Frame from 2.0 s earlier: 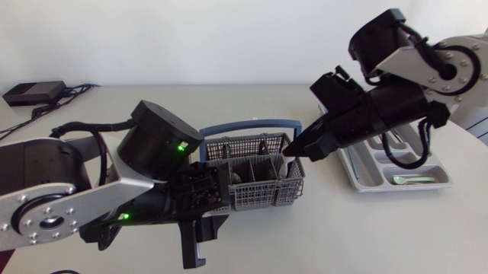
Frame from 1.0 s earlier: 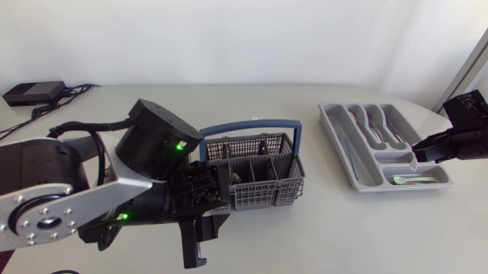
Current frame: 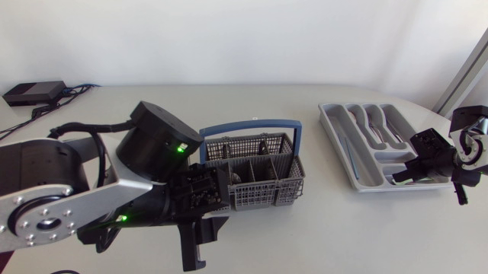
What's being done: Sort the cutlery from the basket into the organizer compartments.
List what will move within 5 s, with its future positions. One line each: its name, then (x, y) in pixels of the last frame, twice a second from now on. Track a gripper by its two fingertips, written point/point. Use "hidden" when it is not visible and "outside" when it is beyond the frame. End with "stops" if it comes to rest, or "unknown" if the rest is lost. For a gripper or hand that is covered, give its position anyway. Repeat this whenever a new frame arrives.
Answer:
metal teaspoon: (237, 186) (237, 186) (237, 186) (237, 186) (237, 186) (237, 186) (237, 186) (237, 185) (237, 184) (250, 156) (328, 125)
robot's left gripper: (221, 199)/(225, 225) (220, 199)/(224, 225) (216, 199)/(220, 225) (204, 199)/(208, 224) (196, 198)/(201, 222) (192, 197)/(197, 221) stops
robot's right gripper: (407, 170)/(411, 169) (403, 173)/(418, 168) (349, 167)/(361, 157) (272, 180)/(283, 168) (238, 194)/(248, 180) (231, 185)/(241, 174) (232, 182)/(239, 174) (235, 182)/(240, 177) (236, 176)/(236, 176) (247, 150)/(248, 150) (332, 109)/(332, 109)

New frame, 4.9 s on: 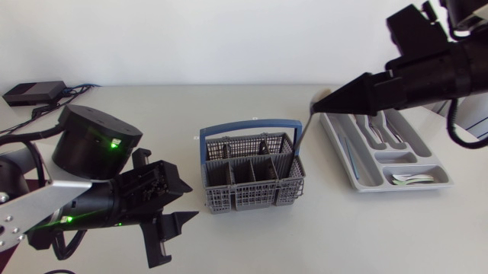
metal teaspoon: (310, 120) (400, 145) (424, 160) (417, 168) (411, 177) (411, 177) hidden hidden hidden (411, 177) (411, 177)
gray cutlery basket with blue handle: (252, 169) (252, 169) (252, 169) (252, 169) (252, 169) (252, 169) (252, 169) (248, 163) (243, 157) (240, 152) (240, 152)
robot's left gripper: (190, 196)/(196, 220) (190, 196)/(196, 220) (192, 196)/(198, 220) (190, 194)/(195, 217) (177, 178)/(185, 197) (187, 186)/(192, 198) (196, 187)/(200, 195) (192, 171)/(196, 178) (193, 164)/(197, 170) (181, 162)/(185, 168) (150, 149)/(157, 157)
robot's right gripper: (311, 110)/(311, 110) (396, 143)/(396, 143) (421, 156)/(421, 156) (410, 170)/(412, 169) (408, 171)/(419, 164) (340, 164)/(341, 162) (302, 184)/(302, 183) (287, 176)/(287, 176) (285, 172)/(285, 172) (297, 167)/(297, 167) (346, 148)/(347, 147)

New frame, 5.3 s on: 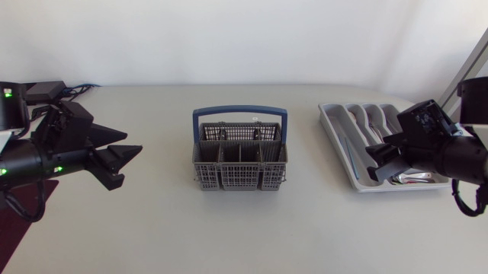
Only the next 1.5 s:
robot's left gripper: (129, 141)/(144, 155) (94, 138)/(128, 161) (72, 148)/(112, 165) (66, 165)/(108, 172)
robot's right gripper: (365, 152)/(384, 142) (377, 164)/(414, 147) (386, 170)/(427, 155) (386, 171)/(431, 159)

